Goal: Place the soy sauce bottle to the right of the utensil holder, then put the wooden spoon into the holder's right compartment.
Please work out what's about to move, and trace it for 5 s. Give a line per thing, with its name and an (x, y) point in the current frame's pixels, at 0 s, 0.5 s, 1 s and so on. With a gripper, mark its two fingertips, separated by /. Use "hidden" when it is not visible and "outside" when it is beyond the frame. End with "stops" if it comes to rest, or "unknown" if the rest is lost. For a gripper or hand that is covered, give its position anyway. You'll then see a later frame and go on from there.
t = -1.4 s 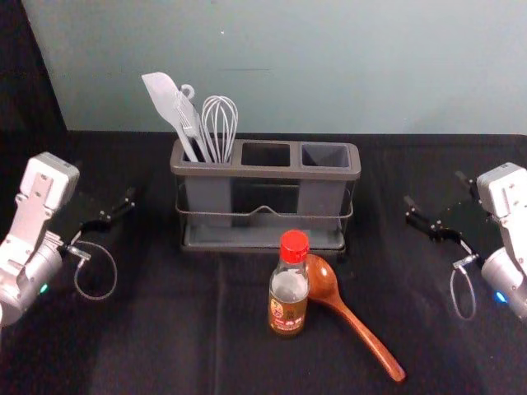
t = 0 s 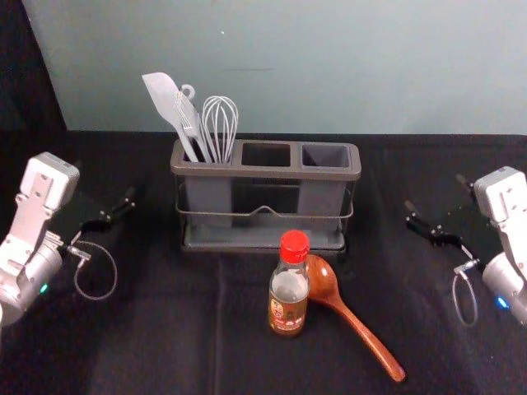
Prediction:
soy sauce bottle with red cap: (289, 285) (289, 285) (289, 285) (289, 285) (289, 285) (289, 285) (289, 284) (289, 280) (305, 272) (361, 257) (413, 246)
robot's right gripper: (412, 206)/(460, 181) (405, 237)/(456, 207) (386, 274)/(436, 236) (335, 302)/(382, 255) (291, 294)/(337, 245) (265, 262)/(312, 220) (266, 248)/(304, 219) (274, 242)/(292, 228) (285, 227)/(303, 212) (353, 213)/(373, 199) (409, 198)/(430, 186)

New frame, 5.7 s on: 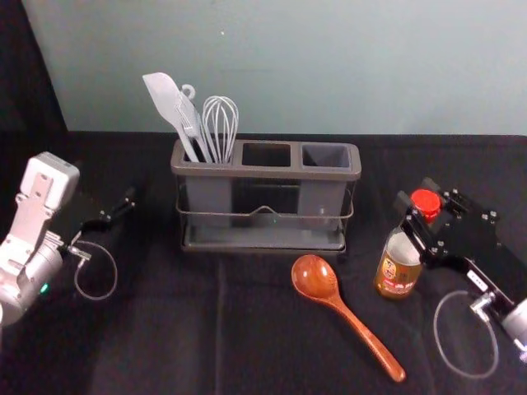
soy sauce bottle with red cap: (408, 245) (398, 228) (388, 210) (378, 193) stops
robot's right gripper: (404, 197)/(425, 186) (398, 165)/(417, 156) (388, 145)/(406, 138) (379, 146)/(396, 139) (370, 144)/(407, 129) (366, 150)/(416, 128) (329, 196)/(379, 169) (307, 241)/(354, 217) (306, 246)/(353, 222) (305, 245)/(351, 223) (296, 269)/(341, 248)

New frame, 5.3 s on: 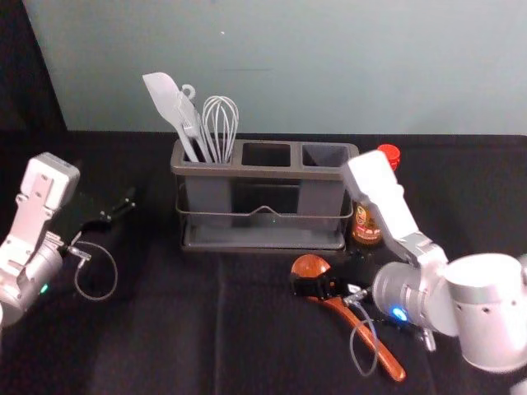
wooden spoon: (344, 313) (344, 313) (344, 313) (344, 313) (344, 313) (344, 313) (343, 312) (343, 302) (349, 268) (351, 235) (353, 237)
robot's right gripper: (297, 280)/(341, 257) (290, 279)/(333, 254) (288, 278)/(331, 253) (288, 284)/(330, 259) (290, 288)/(332, 263) (292, 291)/(334, 265) (293, 287)/(329, 266) (291, 271)/(329, 249) (306, 237)/(346, 211) (316, 207)/(361, 178) (319, 208)/(365, 180)

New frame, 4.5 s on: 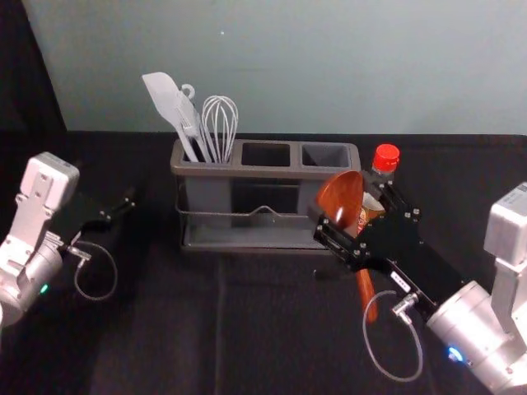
wooden spoon: (351, 235) (353, 237) (350, 194) (345, 141) (336, 91) (327, 68) (322, 113) (320, 127) (318, 142) (317, 154) (315, 156)
robot's right gripper: (316, 207)/(361, 178) (319, 208)/(365, 180) (318, 189)/(365, 162) (315, 106)/(364, 78) (309, 45)/(365, 20) (301, 34)/(354, 12) (298, 77)/(346, 57) (296, 107)/(341, 89) (296, 118)/(340, 99) (294, 111)/(348, 89) (328, 33)/(389, 6)

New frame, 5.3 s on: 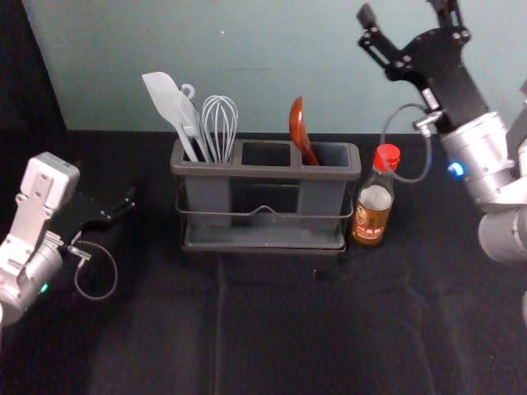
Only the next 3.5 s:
robot's right gripper: (370, 11)/outside (428, 58)/(487, 38) (436, 136)/(487, 124) (412, 151)/(460, 134) (405, 151)/(453, 134) stops

